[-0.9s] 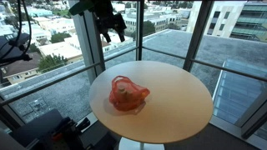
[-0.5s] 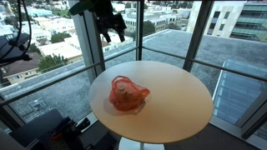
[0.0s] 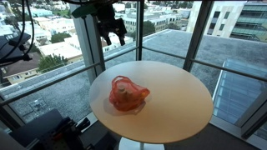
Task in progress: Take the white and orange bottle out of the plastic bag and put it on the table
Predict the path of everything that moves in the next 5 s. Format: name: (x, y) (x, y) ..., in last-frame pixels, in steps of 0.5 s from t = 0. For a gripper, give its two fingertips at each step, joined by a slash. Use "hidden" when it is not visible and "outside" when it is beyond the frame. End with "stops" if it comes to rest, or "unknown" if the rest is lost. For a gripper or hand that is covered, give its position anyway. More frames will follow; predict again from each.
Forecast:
white pill bottle: (122, 93) (122, 93) (122, 93) (122, 93) (122, 93) (122, 93) (122, 93) (122, 93) (123, 93) (124, 89) (129, 82)
gripper: (123, 46)/(111, 45) (123, 56)/(112, 53) (126, 64)/(115, 60) (126, 69)/(115, 64) (126, 80)/(116, 74) (127, 87)/(117, 81) (127, 91)/(117, 85) (127, 92)/(117, 86) (125, 91)/(120, 88) (126, 88)/(121, 85) (128, 77)/(123, 75)

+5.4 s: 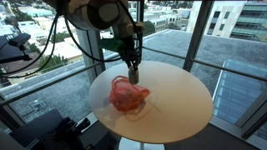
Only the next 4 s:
white pill bottle: (133, 75) (144, 82) (151, 90) (154, 102) (154, 109) (154, 112) (154, 114) stops
gripper: (136, 71)/(131, 68) (149, 73)/(143, 70) (154, 87)/(148, 82) (157, 98)/(153, 93) (158, 106)/(153, 101) (158, 111)/(153, 105) (159, 113)/(151, 103) (162, 107)/(152, 97) (154, 95)/(143, 86)

